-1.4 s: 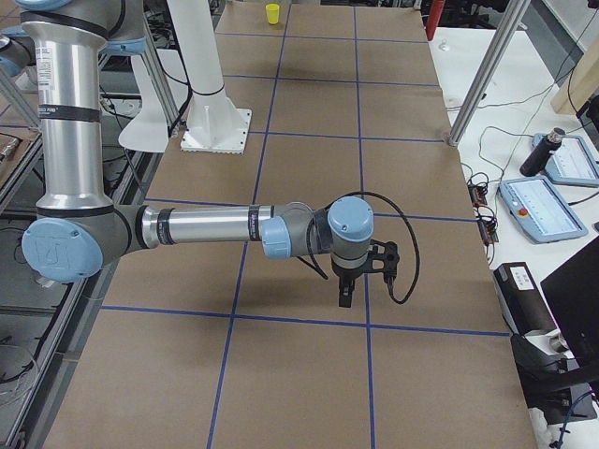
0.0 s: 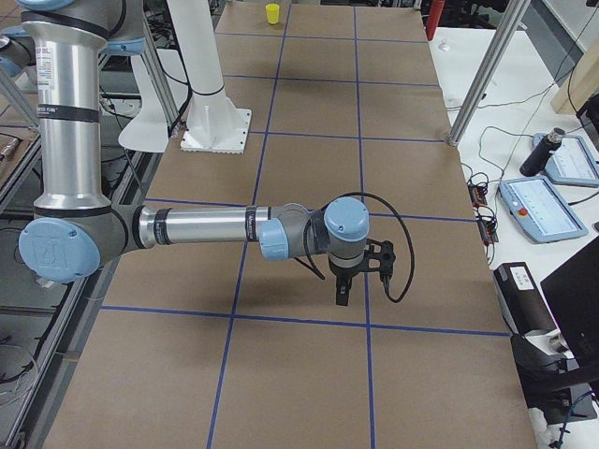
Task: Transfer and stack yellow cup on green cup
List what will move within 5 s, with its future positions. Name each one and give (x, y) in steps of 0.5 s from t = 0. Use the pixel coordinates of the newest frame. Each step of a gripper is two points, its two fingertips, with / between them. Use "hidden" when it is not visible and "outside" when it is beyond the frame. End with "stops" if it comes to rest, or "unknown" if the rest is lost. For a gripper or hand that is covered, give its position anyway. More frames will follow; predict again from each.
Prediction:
robot's left gripper: outside outside/(327, 2) outside/(314, 4) outside/(298, 6) outside/(291, 6) (271, 8)/(286, 14) (266, 11)/(281, 16) stops
robot's right gripper: (346, 266)/(343, 298) (343, 267)/(340, 299) (343, 266)/(339, 298) (338, 265)/(334, 297) (336, 262)/(331, 294) (335, 262)/(331, 294) (334, 261)/(330, 293) (332, 258)/(328, 290) (329, 256)/(324, 288) stops

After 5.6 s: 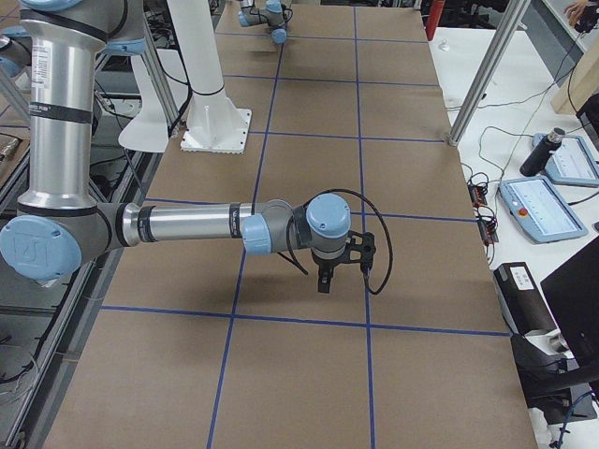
yellow cup: hidden hidden hidden hidden hidden (357, 2) (362, 14) (365, 27) (367, 41) (361, 55) (351, 67)
robot's left gripper: (265, 8)/(279, 10) (266, 4)/(276, 7) outside outside outside outside/(351, 2) (366, 8)/(373, 18) (378, 23)/(380, 33) (374, 41)/(372, 48) (364, 56)/(360, 62) (355, 67)/(346, 71)
robot's right gripper: (329, 253)/(325, 284) (330, 251)/(327, 283) (331, 250)/(327, 282) (330, 252)/(326, 283) (331, 254)/(327, 285) (337, 257)/(333, 288) (338, 257)/(335, 289) (345, 253)/(342, 285) (353, 247)/(352, 278) (377, 191)/(377, 218) (374, 147)/(373, 171)

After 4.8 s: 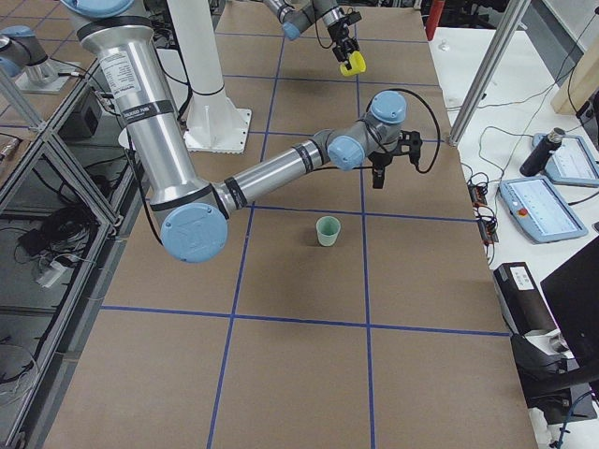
yellow cup: (353, 64) (348, 73) (343, 82) hidden hidden hidden hidden hidden hidden hidden hidden
robot's left gripper: (358, 64)/(350, 69) (350, 75)/(339, 77) (346, 89)/(334, 90) (337, 98)/(323, 97) (331, 105)/(317, 104) (330, 107)/(315, 106) stops
robot's right gripper: (376, 160)/(376, 185) (366, 128)/(366, 152) (348, 106)/(352, 129) (337, 102)/(342, 124) (335, 100)/(339, 121) (330, 102)/(334, 122) (327, 105)/(330, 123) stops

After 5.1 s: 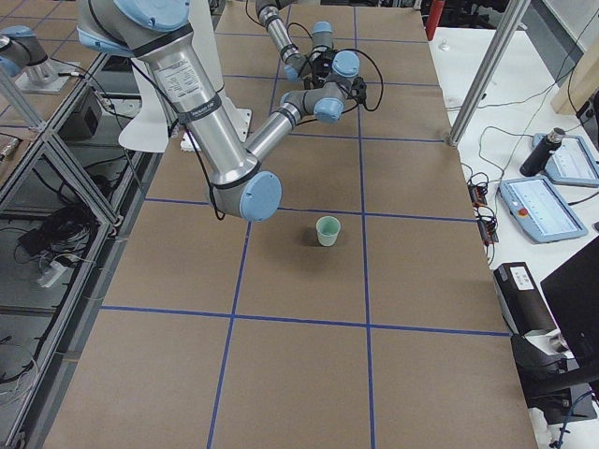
yellow cup: hidden hidden hidden hidden hidden hidden hidden hidden hidden (360, 164) (349, 182)
robot's left gripper: (328, 109)/(313, 106) (328, 109)/(313, 107) (328, 110)/(313, 107) (328, 109)/(313, 106) (330, 107)/(311, 102) (331, 107)/(313, 102) (333, 107)/(315, 101) (338, 106)/(321, 102) (346, 103)/(331, 102) (355, 92)/(341, 94) (357, 77)/(346, 83)
robot's right gripper: (326, 108)/(328, 119) (327, 112)/(327, 117) (327, 114)/(327, 117) (327, 114)/(327, 116) (327, 114)/(327, 115) (326, 117)/(326, 118) (328, 124)/(329, 125) (354, 135)/(354, 136) (371, 152)/(371, 153) (362, 165)/(362, 166) (347, 186)/(347, 187)

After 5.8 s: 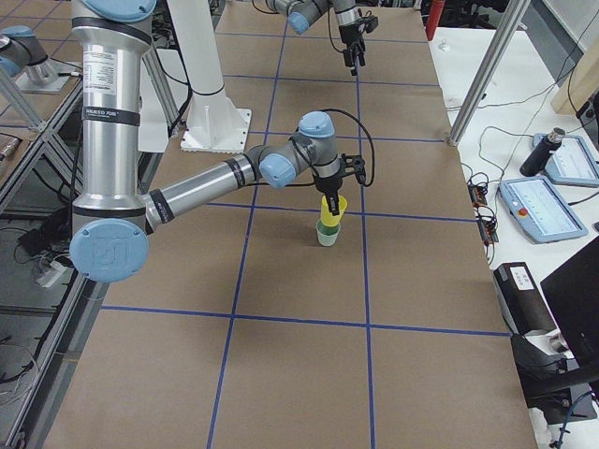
yellow cup: (332, 211) (330, 216) (329, 222) (328, 227) stops
robot's left gripper: (362, 66)/(354, 75) (362, 66)/(355, 75) (363, 66)/(355, 75) (363, 67)/(355, 76) (363, 67)/(355, 76) (378, 56)/(370, 67) (396, 16)/(388, 29) outside outside outside outside
robot's right gripper: (336, 213)/(336, 214) (334, 218)/(334, 219) (333, 222)/(333, 223) (333, 223)/(334, 226) (334, 212)/(335, 231) (339, 214)/(341, 238) (342, 245)/(347, 273) (331, 274)/(334, 306) (321, 283)/(321, 316) (319, 286)/(317, 319) (318, 286)/(315, 320)

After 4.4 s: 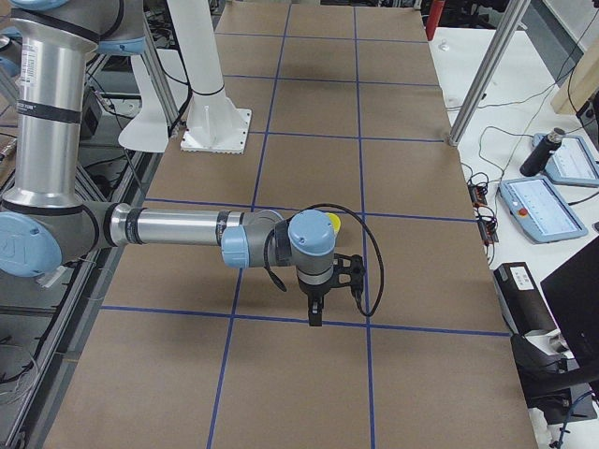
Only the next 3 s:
robot's right gripper: (318, 286)/(317, 319) (319, 286)/(316, 320) (314, 282)/(309, 316) (313, 281)/(307, 315) stops

